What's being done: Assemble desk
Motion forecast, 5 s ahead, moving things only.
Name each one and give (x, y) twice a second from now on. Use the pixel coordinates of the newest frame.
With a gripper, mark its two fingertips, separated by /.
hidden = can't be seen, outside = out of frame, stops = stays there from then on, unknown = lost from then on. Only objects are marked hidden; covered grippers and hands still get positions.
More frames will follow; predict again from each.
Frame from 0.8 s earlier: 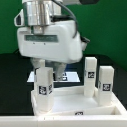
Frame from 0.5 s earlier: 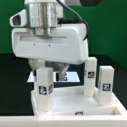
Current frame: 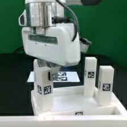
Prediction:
white desk top with attached legs: (74, 99) (74, 99) (74, 99) (74, 99) (74, 99) (75, 100) (77, 102) stops
gripper: (46, 76)/(52, 79) (52, 78)/(49, 81) (47, 76)/(54, 79) (40, 76)/(58, 79) (38, 77)/(54, 78) (45, 77)/(51, 79) (49, 77)/(47, 80) (43, 74)/(55, 79) (33, 75)/(57, 77) (30, 75)/(52, 76) (36, 75)/(44, 77)

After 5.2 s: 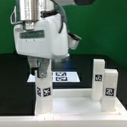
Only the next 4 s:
white desk leg: (44, 92) (44, 92) (45, 92) (45, 92) (44, 92) (42, 90) (42, 89) stops
gripper: (35, 75)/(39, 77) (36, 75)/(38, 77) (43, 74)/(37, 77) (41, 75)/(47, 79) (34, 77)/(54, 81) (40, 78)/(47, 80) (48, 77)/(46, 80) (47, 78)/(42, 81) (51, 66)/(39, 70)

